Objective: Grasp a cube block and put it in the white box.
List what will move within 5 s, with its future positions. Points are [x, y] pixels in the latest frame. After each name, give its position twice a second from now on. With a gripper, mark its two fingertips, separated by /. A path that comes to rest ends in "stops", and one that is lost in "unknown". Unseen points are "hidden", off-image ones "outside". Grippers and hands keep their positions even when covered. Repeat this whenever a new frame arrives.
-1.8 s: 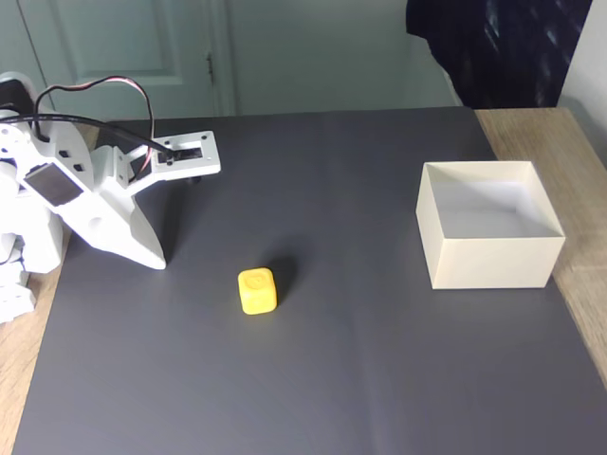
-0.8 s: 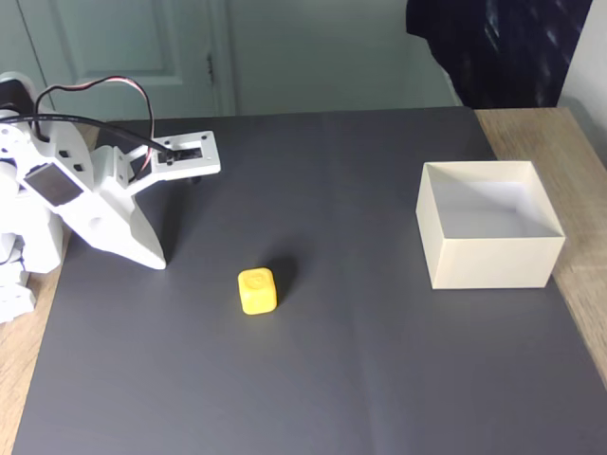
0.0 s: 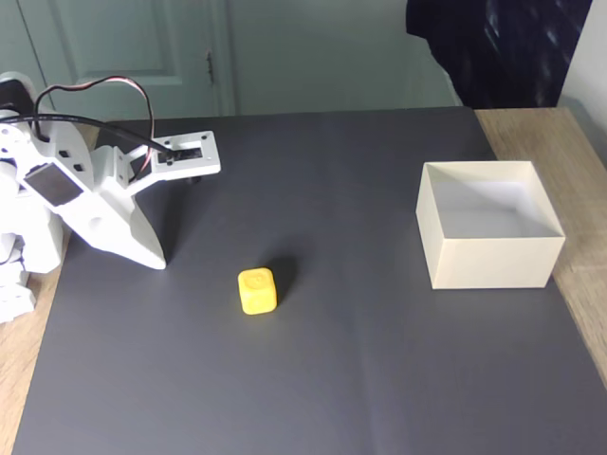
gripper: [170, 262]/[170, 261] [170, 262]/[170, 261] [170, 262]/[170, 261] [172, 268]/[172, 268] [194, 244]/[194, 243] [238, 245]/[258, 223] [253, 288]/[293, 256] [262, 307]/[306, 275] [262, 316]/[316, 279] [272, 317]/[318, 286] [271, 317]/[310, 291]

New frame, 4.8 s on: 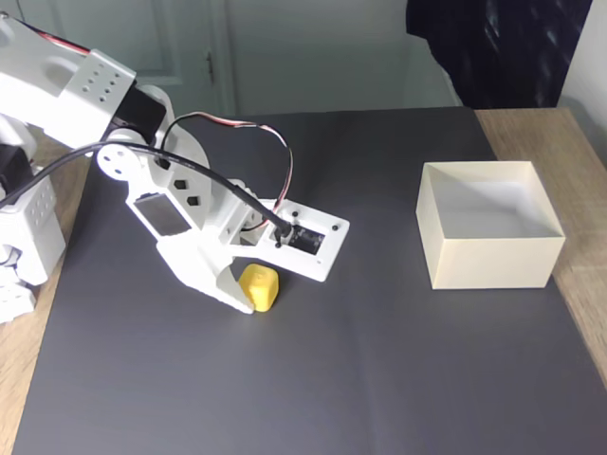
yellow cube block: [258, 287] [259, 282] [258, 280] [283, 209] [345, 113] [437, 105] [492, 130] [507, 150] [489, 209] [470, 247] [465, 248]
gripper: [270, 317]/[313, 289] [272, 312]/[294, 297] [273, 302]/[290, 290] [300, 237]/[314, 222] [374, 119]/[384, 98] [474, 103]/[483, 81] [548, 146]/[557, 125] [546, 168]/[556, 148] [551, 187]/[585, 124] [523, 195]/[531, 182] [450, 151]/[450, 151]

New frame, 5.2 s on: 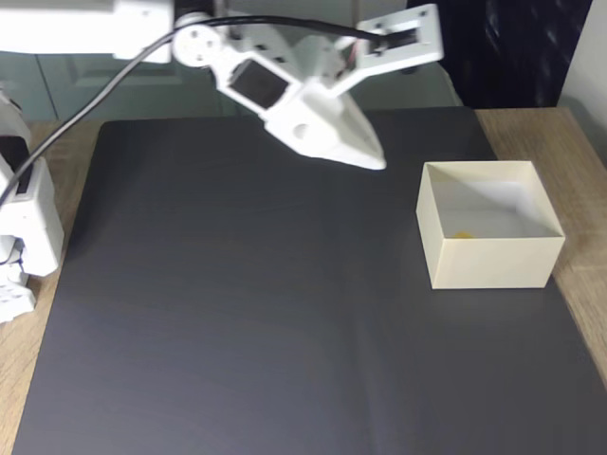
gripper: [402, 155]/[402, 154] [301, 181]/[301, 181] [256, 210]/[259, 203] [237, 221]/[241, 215] [213, 242]/[213, 241] [188, 263]/[188, 263] [171, 269]/[172, 269] stops

